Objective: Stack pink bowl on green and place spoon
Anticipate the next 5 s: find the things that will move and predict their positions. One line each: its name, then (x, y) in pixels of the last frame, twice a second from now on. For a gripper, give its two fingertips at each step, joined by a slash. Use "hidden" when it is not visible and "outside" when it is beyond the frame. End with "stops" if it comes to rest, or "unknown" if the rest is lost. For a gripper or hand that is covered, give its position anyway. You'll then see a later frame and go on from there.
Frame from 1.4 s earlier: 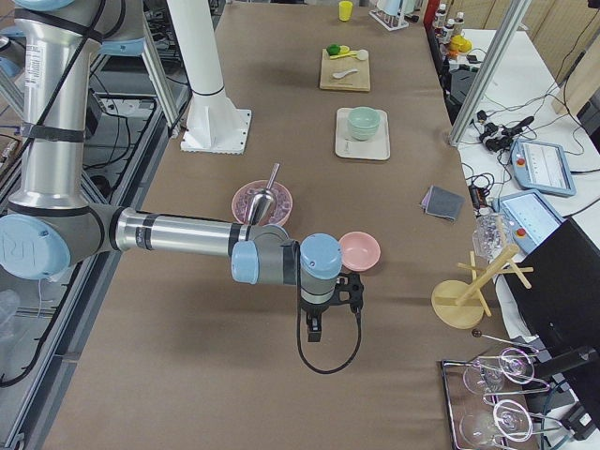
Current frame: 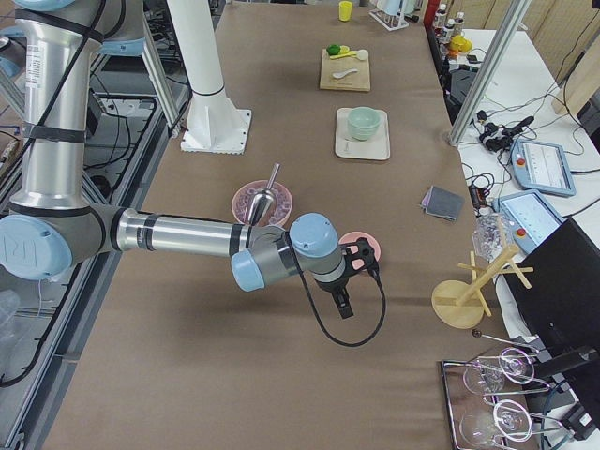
small pink bowl: (358, 251) (358, 251) (358, 251) (358, 251) (357, 251) (357, 250) (361, 223) (368, 181) (375, 139) (375, 118) (370, 114)
robot's right gripper: (337, 279)/(348, 310) (344, 268)/(353, 298) (341, 260)/(347, 288) (358, 255)/(361, 280) (358, 258)/(361, 278) (355, 265)/(357, 272) (360, 258)/(360, 259) (378, 209)/(379, 210) (379, 156)/(380, 157) (374, 115)/(374, 116) (367, 117)/(367, 117)

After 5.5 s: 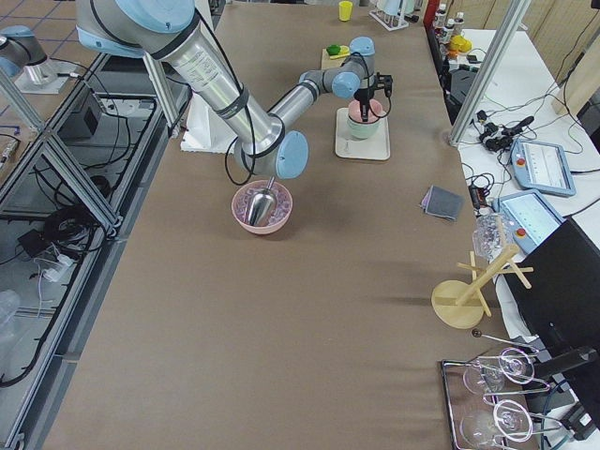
robot's left gripper: outside outside outside outside outside/(356, 6) (355, 13)/(356, 20) (353, 37)/(358, 45) (345, 57)/(352, 65) (343, 64)/(350, 73) (344, 70)/(348, 75) (345, 71)/(347, 74)
robot's right gripper: (365, 121)/(365, 122) (365, 124)/(365, 125) (364, 126)/(364, 127) (368, 124)/(368, 133) (379, 141)/(382, 157) (393, 148)/(399, 166) (397, 184)/(404, 206) (379, 243)/(388, 270) (363, 272)/(371, 302) (359, 277)/(367, 308) (359, 277)/(366, 308)

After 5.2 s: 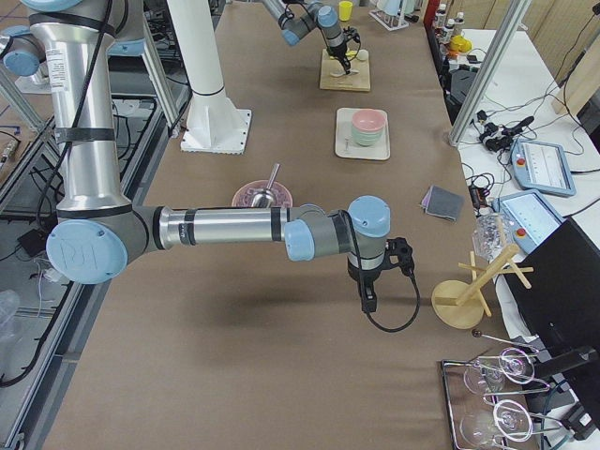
white spoon: (343, 73) (347, 75) (355, 81) (365, 90) (369, 101) (369, 112) (372, 117) stops
robot's left gripper: (345, 72)/(347, 74) (348, 74)/(349, 75) (359, 77)/(360, 78) (371, 83)/(373, 85) (372, 101)/(374, 102) (371, 110)/(373, 112) (370, 110)/(373, 114) (364, 101)/(372, 113) (361, 70)/(362, 84) (360, 31)/(354, 44) outside/(343, 5)
robot's right gripper: (359, 277)/(366, 308) (356, 280)/(363, 311) (341, 293)/(346, 324) (330, 303)/(335, 335) (326, 306)/(330, 339) stops

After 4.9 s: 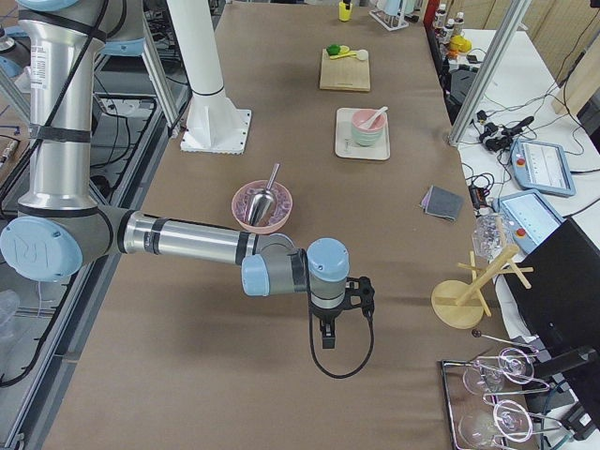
robot's left gripper: outside/(345, 9) outside stops
robot's right gripper: (325, 309)/(328, 342) (327, 307)/(330, 340) (328, 305)/(332, 338) (328, 299)/(331, 332) (327, 293)/(329, 325) (323, 279)/(324, 311) (319, 280)/(318, 312) (315, 282)/(315, 314) stops

